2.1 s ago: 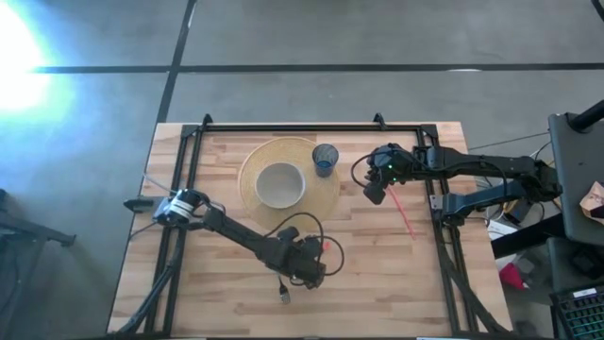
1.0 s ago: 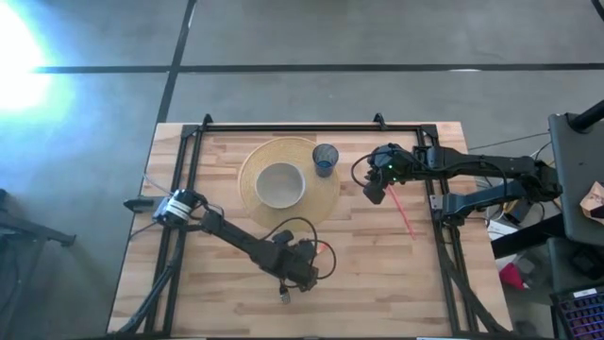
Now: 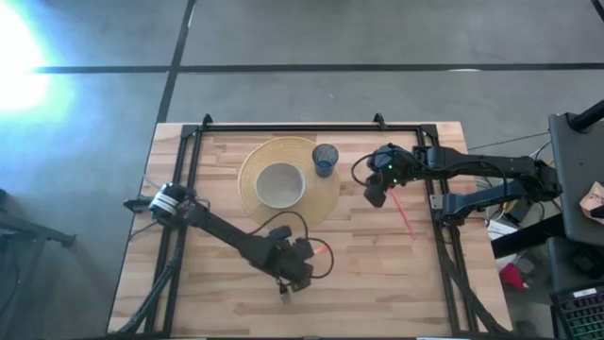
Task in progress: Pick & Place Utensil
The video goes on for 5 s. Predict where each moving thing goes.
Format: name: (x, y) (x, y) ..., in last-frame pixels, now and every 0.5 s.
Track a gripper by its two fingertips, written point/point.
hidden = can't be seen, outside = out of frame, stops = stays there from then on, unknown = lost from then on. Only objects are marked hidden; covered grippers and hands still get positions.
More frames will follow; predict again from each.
spoon with red handle: (305, 259) (295, 233) (284, 207) (276, 182) (271, 163) (275, 151) (284, 146) (287, 147) stops
robot's left gripper: (303, 258)/(303, 258) (293, 234)/(293, 234) (282, 210)/(282, 210) (272, 185)/(272, 185) (269, 167)/(269, 167) (276, 153)/(276, 153) (282, 148)/(282, 148) (284, 150)/(284, 150) stops
robot's right gripper: (364, 184)/(366, 182) (361, 204)/(362, 201) (351, 215)/(351, 212) (341, 201)/(341, 198) (335, 173)/(337, 166) (325, 160)/(328, 150) (306, 148)/(311, 138) (295, 148)/(300, 139) (291, 145)/(296, 138) (293, 142)/(293, 141) (293, 142)/(293, 142)

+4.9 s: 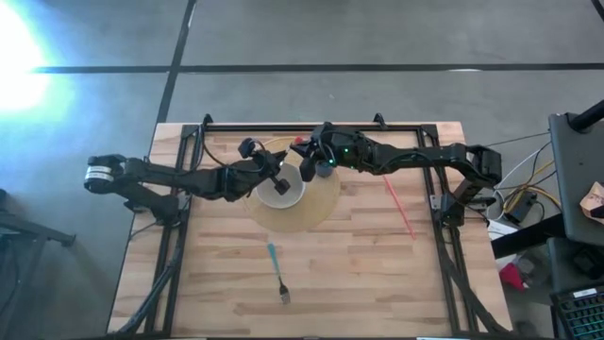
spoon with red handle: (288, 151) (288, 150) (289, 146) (289, 142) (285, 148) (278, 162) (277, 170) (277, 172) (277, 166) stops
robot's left gripper: (286, 153)/(286, 153) (286, 153)/(289, 156) (271, 147)/(277, 155) (256, 156)/(261, 164) (255, 163)/(259, 170) stops
robot's right gripper: (293, 142)/(293, 142) (294, 144)/(294, 144) (298, 143)/(298, 143) (300, 126)/(300, 126) (285, 140)/(285, 140) (276, 154)/(276, 154) (275, 161)/(275, 161) (275, 164)/(275, 164) (275, 158)/(275, 158) stops

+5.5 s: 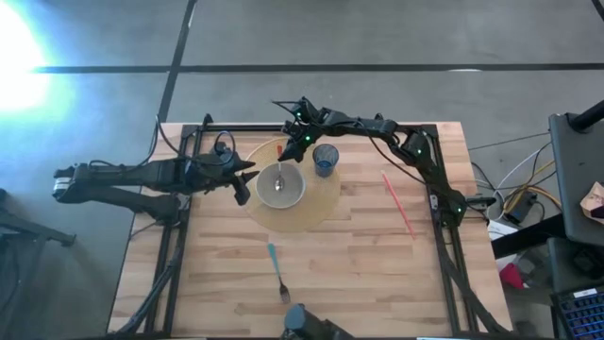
spoon with red handle: (279, 168) (279, 168) (279, 169) (279, 169) (279, 169) (280, 170) (280, 171) (280, 172) (280, 174) (282, 181) (282, 182)
robot's right gripper: (277, 160)/(277, 160) (278, 160)/(278, 160) (277, 160)/(278, 159) (277, 160)/(278, 158) (277, 158)/(278, 156) (278, 155)/(279, 154) (279, 155)/(280, 154) (279, 154)/(281, 153) (281, 151)/(282, 150) (282, 146)/(284, 145) (294, 140)/(295, 137)

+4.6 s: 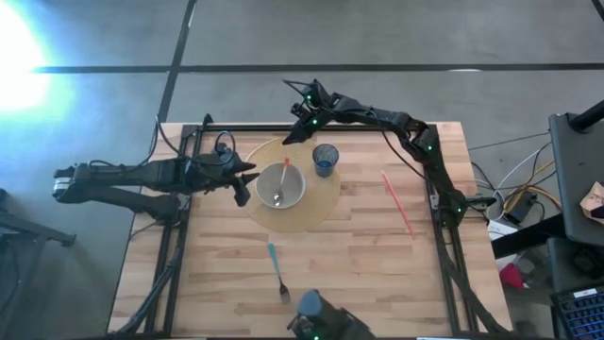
fork with teal handle: (278, 274) (278, 274) (278, 274) (278, 274) (278, 274) (278, 274) (278, 274) (278, 273) (277, 273) hidden (271, 244)
robot's left gripper: (255, 166)/(259, 173) (257, 172)/(261, 178) (265, 187)/(266, 195) (273, 227)/(271, 235) (280, 258)/(274, 268) (284, 272)/(277, 283) (284, 275)/(278, 285) (279, 273)/(274, 281) (275, 276)/(274, 276) (272, 274)/(272, 274) (280, 259)/(280, 259)
robot's right gripper: (282, 144)/(284, 143) (300, 142)/(300, 138) (321, 164)/(321, 160) (337, 183)/(337, 180) (340, 189)/(340, 186) (346, 209)/(346, 206) (347, 217)/(347, 214) (346, 217)/(346, 214) (346, 217)/(346, 214) (347, 223)/(347, 220) (346, 224)/(346, 221)

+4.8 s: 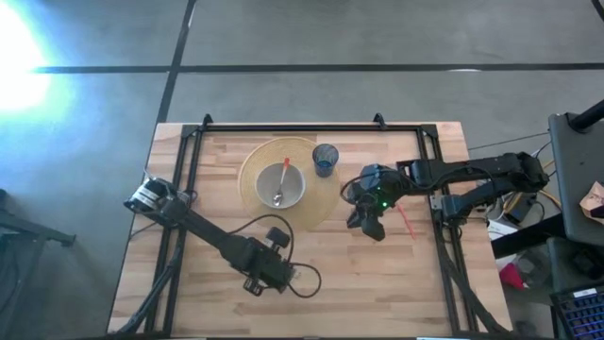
fork with teal handle: (274, 258) (266, 223) (261, 180) (260, 170) (264, 173) (266, 176) (270, 174) (272, 177) (271, 178) stops
robot's left gripper: (275, 264)/(275, 264) (273, 233)/(273, 233) (266, 182)/(266, 182) (262, 170)/(262, 170) (267, 174)/(267, 174) (269, 177)/(269, 177) (272, 174)/(272, 174) (273, 177)/(273, 177) (270, 178)/(270, 178) (271, 182)/(271, 182) (272, 185)/(271, 186)
robot's right gripper: (348, 227)/(348, 224) (342, 218)/(342, 215) (341, 213)/(341, 210) (342, 213)/(342, 210) (348, 199)/(348, 197) stops

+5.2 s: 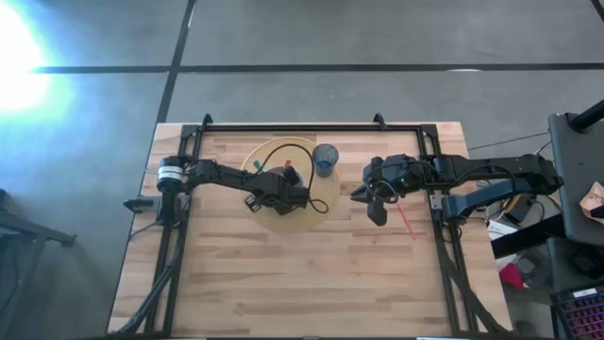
robot's left gripper: (273, 184)/(270, 186) (274, 181)/(268, 186) (277, 176)/(271, 182) (275, 182)/(270, 188) (281, 184)/(278, 193) (282, 184)/(281, 193) (291, 191)/(290, 201) (291, 199)/(290, 208) stops
robot's right gripper: (351, 198)/(352, 196) (351, 198)/(352, 196) (351, 199)/(352, 196) (357, 202)/(358, 199) (368, 205)/(369, 203) (378, 209)/(380, 207) (388, 213)/(390, 212) (390, 200)/(392, 198) (390, 191)/(395, 188) stops

